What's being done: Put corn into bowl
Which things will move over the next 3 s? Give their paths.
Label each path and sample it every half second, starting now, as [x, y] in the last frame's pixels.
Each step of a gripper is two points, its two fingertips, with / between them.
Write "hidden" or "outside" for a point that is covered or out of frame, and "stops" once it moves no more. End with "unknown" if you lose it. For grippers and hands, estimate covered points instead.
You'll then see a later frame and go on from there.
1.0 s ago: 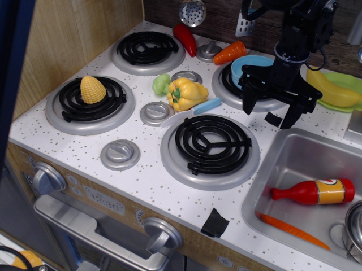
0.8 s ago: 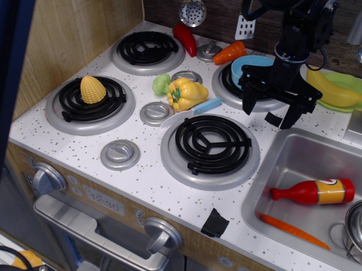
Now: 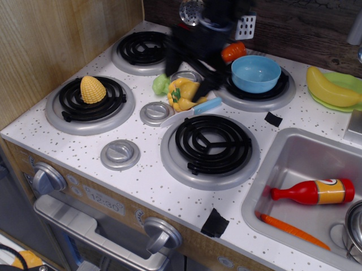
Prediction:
yellow toy corn: [93, 90] [93, 90] [89, 88] [89, 89] [96, 76] [148, 62] [214, 61]
black robot gripper: [169, 76]/[195, 101] [90, 53]/[110, 79] [64, 60]/[83, 84] [79, 81]/[96, 98] [90, 72]/[105, 88] [141, 57]/[158, 75] [207, 56]/[223, 75]

